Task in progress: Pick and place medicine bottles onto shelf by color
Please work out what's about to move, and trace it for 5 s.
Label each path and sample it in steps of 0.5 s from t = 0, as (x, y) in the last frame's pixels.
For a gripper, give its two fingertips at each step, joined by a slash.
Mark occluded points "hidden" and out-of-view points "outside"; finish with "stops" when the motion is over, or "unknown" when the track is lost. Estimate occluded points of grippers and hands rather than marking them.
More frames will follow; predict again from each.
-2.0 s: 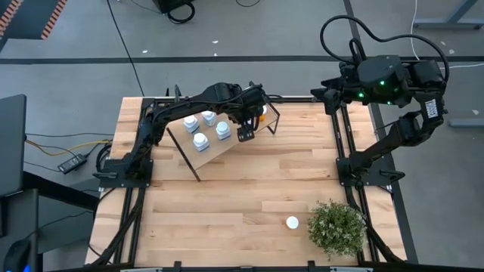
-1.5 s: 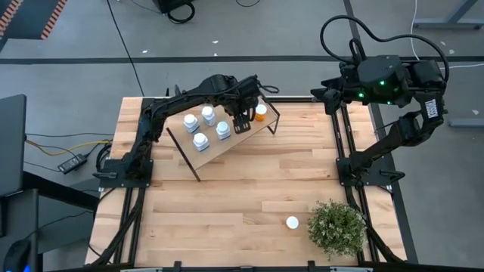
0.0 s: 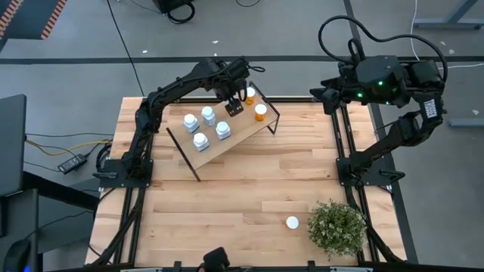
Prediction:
robot's left gripper: (227, 95)/(234, 106) (228, 91)/(236, 106) (220, 88)/(231, 101) (222, 112)/(235, 121) (222, 136)/(235, 145) (222, 140)/(235, 149) (223, 141)/(235, 149) (224, 141)/(234, 148) (224, 142)/(233, 147) (227, 142)/(235, 147) (221, 142)/(229, 147)
robot's right gripper: (310, 91)/(321, 83) (297, 111)/(307, 101) (287, 165)/(291, 152) (282, 212)/(280, 195) (287, 227)/(282, 208) (296, 231)/(291, 211) (293, 232)/(289, 212) (293, 229)/(289, 215) (293, 230)/(290, 217) (289, 229)/(286, 216) (270, 196)/(268, 183)

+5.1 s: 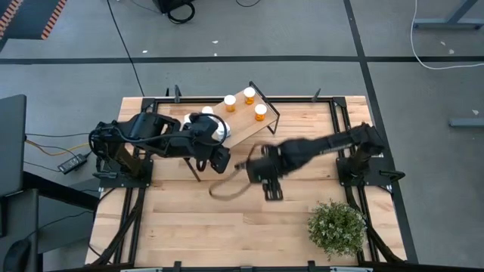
robot's left gripper: (221, 143)/(229, 149) (222, 144)/(229, 151) (222, 140)/(229, 148) (227, 130)/(234, 137) (227, 131)/(234, 138) (227, 133)/(234, 140) (228, 135)/(235, 142) (228, 135)/(235, 142) (228, 135)/(235, 143) (220, 110)/(228, 120) (248, 98)/(255, 113)
robot's right gripper: (265, 186)/(264, 173) (253, 131)/(256, 120) (249, 129)/(251, 118) (249, 130)/(251, 119) (249, 130)/(251, 119) (247, 130)/(249, 119) (249, 133)/(250, 121) (245, 127)/(247, 115) (248, 124)/(251, 112) (260, 113)/(265, 101) (283, 77)/(291, 66)

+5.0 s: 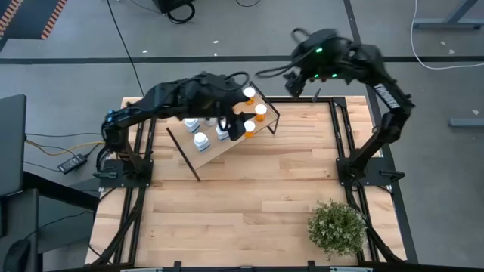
orange bottle with white cap: (249, 128) hidden (249, 128) hidden hidden hidden hidden hidden hidden (243, 120) (243, 120)
robot's left gripper: (248, 98)/(255, 113) (258, 115)/(261, 128) (253, 118)/(253, 134) (251, 118)/(252, 133) (249, 119)/(250, 134) (248, 120)/(250, 132) (245, 116)/(247, 128) (242, 113)/(244, 124) (241, 109)/(244, 122) (245, 95)/(251, 107) (228, 95)/(229, 97)
robot's right gripper: (283, 77)/(291, 66) (305, 54)/(315, 44) (308, 51)/(319, 41) (308, 51)/(319, 41) (308, 52)/(319, 40) (308, 51)/(319, 41) (309, 52)/(319, 41) (309, 53)/(319, 42) (309, 53)/(319, 42) (308, 58)/(318, 47) (309, 74)/(317, 67)

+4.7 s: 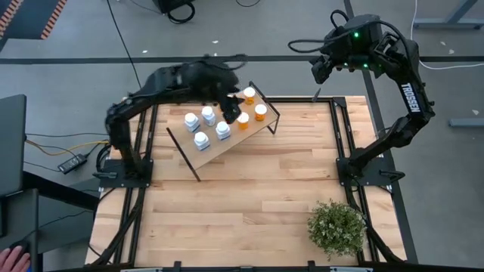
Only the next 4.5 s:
robot's left gripper: (240, 90)/(246, 100) (218, 100)/(218, 100) (196, 116)/(196, 116) (176, 126)/(176, 126) (175, 134)/(175, 134) (169, 123)/(169, 123) (168, 133)/(168, 133) (168, 136)/(168, 136) (182, 146)/(182, 146) (178, 143)/(178, 144)
robot's right gripper: (309, 60)/(320, 51) (312, 76)/(316, 73) (311, 81)/(311, 81) (292, 83)/(292, 82) (274, 98)/(274, 98) (287, 105)/(287, 105) (297, 123)/(297, 123) (306, 124)/(306, 124) (299, 136)/(299, 136) (298, 138)/(298, 138)

